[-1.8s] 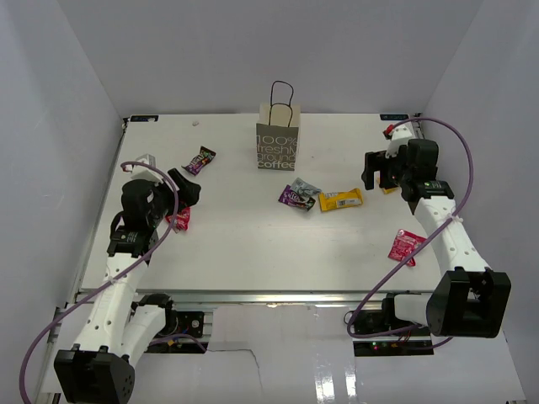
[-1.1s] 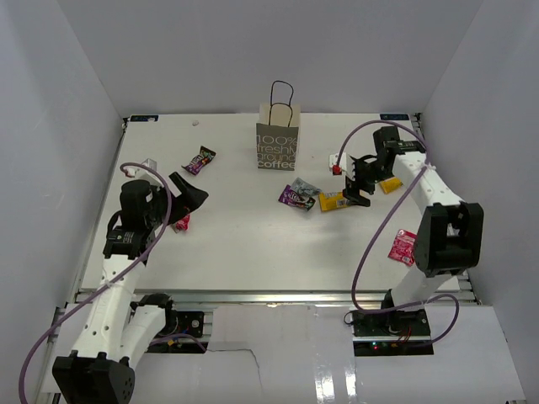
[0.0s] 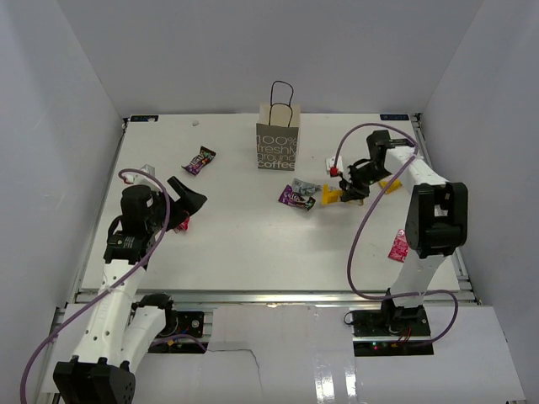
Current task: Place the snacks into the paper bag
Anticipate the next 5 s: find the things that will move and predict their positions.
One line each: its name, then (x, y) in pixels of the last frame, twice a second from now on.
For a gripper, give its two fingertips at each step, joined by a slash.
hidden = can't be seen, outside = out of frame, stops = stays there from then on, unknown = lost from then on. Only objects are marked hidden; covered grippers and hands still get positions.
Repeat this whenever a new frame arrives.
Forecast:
yellow snack bar: (342, 194) (304, 100) (277, 79) (278, 108) hidden hidden hidden hidden hidden hidden hidden
red snack packet: (179, 217) (179, 217) (179, 217) (179, 217) (179, 217) (179, 217) (179, 217) (205, 185) (247, 94) (275, 84) (280, 99)
robot's left gripper: (185, 210)/(204, 197) (188, 209)/(208, 196) (187, 210)/(206, 197) (186, 212)/(205, 198) (184, 213)/(203, 198) (173, 239)/(189, 218) (171, 227)/(181, 217) (196, 201)/(201, 197) (252, 83)/(256, 83) (272, 86)/(276, 86) (276, 102)/(282, 102)
robot's right gripper: (341, 199)/(341, 195) (303, 104)/(305, 100) (275, 81)/(277, 78) (272, 96)/(278, 88) (272, 103)/(284, 87) (328, 139)/(342, 118) (333, 183)/(344, 166) (333, 191)/(341, 173) (332, 200)/(338, 181) (330, 208)/(336, 189) (330, 210)/(336, 191)

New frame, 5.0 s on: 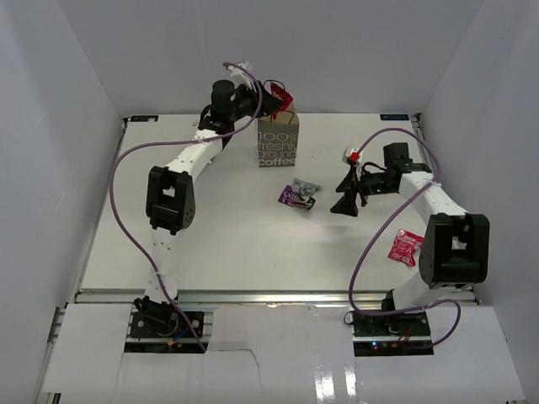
purple candy packet: (296, 199) (296, 199) (296, 199) (296, 199) (294, 199) (285, 112) (282, 73) (277, 86) hidden hidden hidden
robot's left gripper: (275, 102)/(282, 102) (266, 90)/(279, 91) (195, 155)/(217, 155) (192, 207)/(211, 200) (196, 209)/(214, 201) (195, 209)/(213, 201) (196, 210)/(214, 202) (200, 211)/(217, 203) (201, 210)/(218, 203) (201, 209)/(219, 202) (208, 212)/(225, 205)
robot's right gripper: (330, 210)/(335, 191) (310, 214)/(313, 192) (290, 205)/(296, 183) (294, 209)/(300, 196) (298, 209)/(299, 206) (282, 143)/(282, 140) (281, 69)/(283, 67) (275, 93)/(278, 88) (281, 96)/(289, 85) (355, 133)/(379, 125) (388, 174)/(410, 187)

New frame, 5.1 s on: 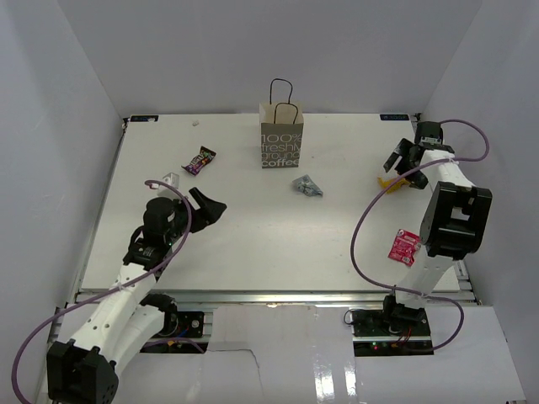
yellow snack bar: (398, 181) (398, 181) (394, 176) (356, 120) (308, 86) (287, 94) (285, 120) hidden hidden hidden hidden
purple and brown candy packet: (199, 160) (199, 160) (199, 160) (199, 160) (199, 160) (199, 160) (199, 160) (199, 160) (200, 161) (211, 155) (245, 114)
robot's left gripper: (208, 212)/(225, 205) (207, 213)/(224, 204) (207, 214)/(225, 205) (207, 213)/(224, 204) (206, 212)/(223, 203) (206, 213)/(223, 204) (202, 196)/(221, 184) (187, 161)/(210, 163) (191, 157)/(208, 164) (208, 161)/(210, 161) (247, 113)/(248, 114)
robot's right gripper: (388, 172)/(410, 185) (388, 172)/(406, 184) (393, 177)/(398, 180) (358, 125)/(362, 125) (296, 78)/(298, 73) (286, 88)/(288, 82) (280, 107)/(288, 91) (339, 131)/(347, 107) (344, 222)/(341, 196) (342, 218)/(340, 194) (341, 214)/(339, 191)

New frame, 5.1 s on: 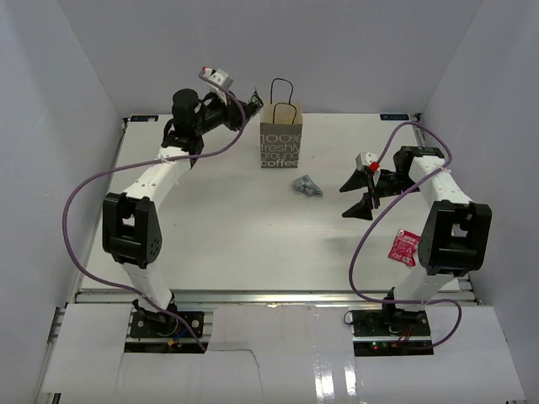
purple and brown candy packet: (251, 105) (277, 94) hidden hidden hidden hidden hidden hidden hidden hidden hidden
silver snack packet: (307, 186) (307, 186) (307, 186) (307, 186) (307, 185) (321, 156) (297, 96) (285, 108) hidden hidden hidden
robot's left gripper: (252, 106)/(254, 107) (278, 94)/(280, 95) (275, 92)/(286, 99) (236, 92)/(258, 104) (191, 177)/(216, 180) (190, 203)/(212, 201) (189, 207)/(211, 204) (187, 210)/(209, 208) (190, 210)/(212, 208) (196, 208)/(217, 206) (201, 210)/(222, 209)
robot's right gripper: (341, 214)/(339, 191) (341, 219)/(339, 196) (335, 218)/(334, 198) (299, 197)/(316, 180) (307, 190)/(314, 185) (319, 176)/(321, 174) (301, 96)/(303, 94) (281, 106)/(286, 102) (299, 110)/(317, 97) (359, 186)/(383, 172) (390, 245)/(410, 226)

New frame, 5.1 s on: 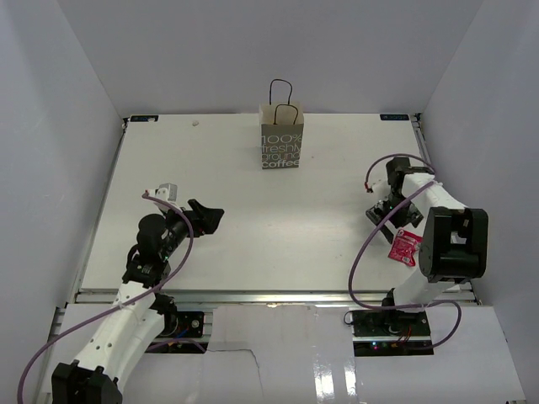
red snack packet: (407, 247) (407, 247) (405, 245) (386, 204) (362, 142) (307, 98) (293, 78) (280, 91) (276, 119) stops
robot's right gripper: (391, 242)/(414, 227) (391, 257)/(420, 253) (400, 258)/(409, 259) (392, 240)/(395, 240) (366, 167)/(368, 165) (313, 109)/(315, 106) (299, 89)/(301, 87) (283, 100)/(285, 97) (280, 115)/(292, 100) (337, 108)/(360, 98) (360, 163)/(385, 155)

